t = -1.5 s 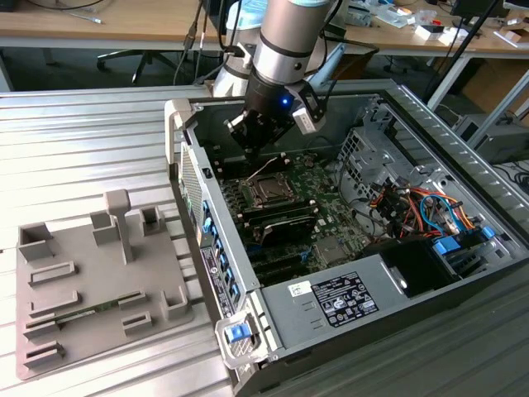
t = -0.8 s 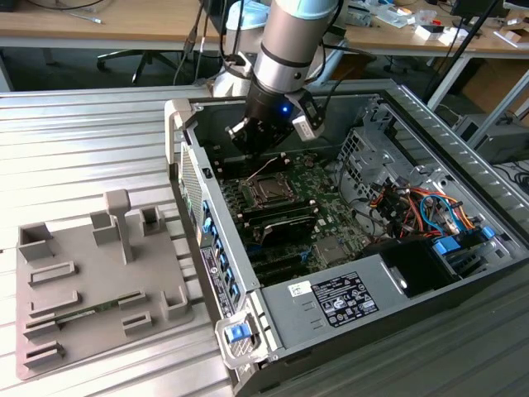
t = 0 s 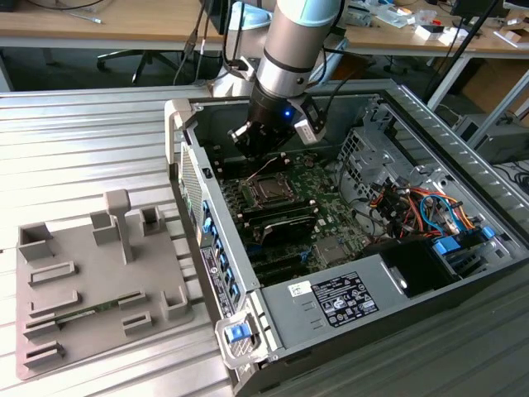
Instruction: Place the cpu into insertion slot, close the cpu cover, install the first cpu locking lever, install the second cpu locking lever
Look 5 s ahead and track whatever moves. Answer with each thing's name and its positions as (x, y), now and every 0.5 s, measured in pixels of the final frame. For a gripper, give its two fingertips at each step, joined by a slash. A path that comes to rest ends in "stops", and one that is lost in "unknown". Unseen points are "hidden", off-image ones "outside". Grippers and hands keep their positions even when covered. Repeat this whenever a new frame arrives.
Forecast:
gripper: (256, 164)/(256, 164) (257, 165)/(256, 165) (257, 166)/(257, 166) (257, 166)/(257, 166) (259, 166)/(259, 166) (264, 167)/(264, 167) (271, 168)/(271, 168) (273, 168)/(272, 168) stops

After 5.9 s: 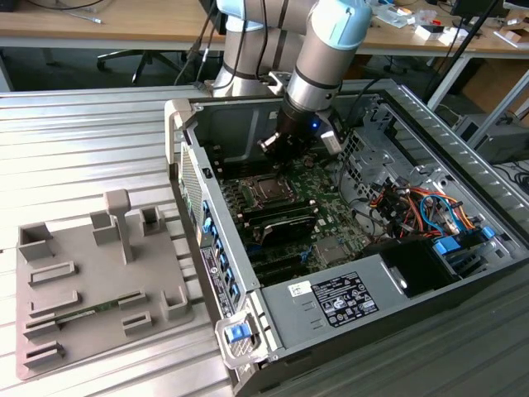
gripper: (279, 170)/(279, 170) (281, 169)/(280, 170) (278, 166)/(278, 166) (279, 162)/(279, 162) (279, 162)/(279, 162) (273, 165)/(273, 165) (265, 166)/(265, 166) (262, 167)/(262, 167) stops

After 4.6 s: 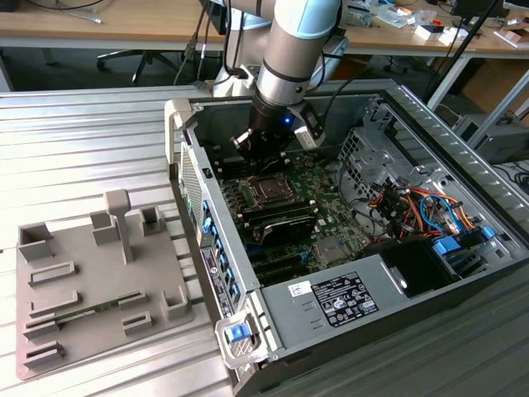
gripper: (258, 167)/(257, 167) (258, 167)/(258, 167) (258, 167)/(258, 167) (258, 167)/(258, 167) (258, 167)/(258, 167) (261, 167)/(261, 167) (263, 167)/(263, 167) (266, 166)/(266, 166) (269, 166)/(268, 166) stops

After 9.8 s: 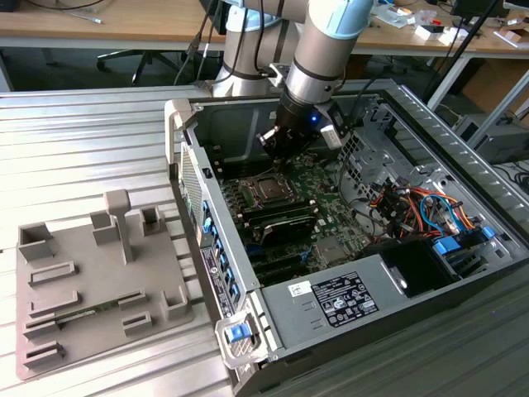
gripper: (280, 164)/(280, 165) (277, 165)/(277, 166) (273, 167)/(273, 167) (268, 168)/(268, 168) (261, 169)/(260, 169) stops

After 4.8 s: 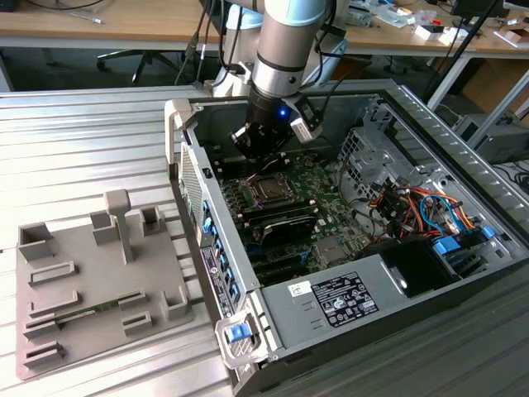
gripper: (258, 165)/(258, 165) (259, 166)/(259, 166) (260, 166)/(260, 166) (261, 166)/(261, 166) (262, 166)/(262, 166) (263, 167)/(262, 167) (263, 167)/(263, 167) (265, 167)/(265, 167) (267, 167)/(267, 167) stops

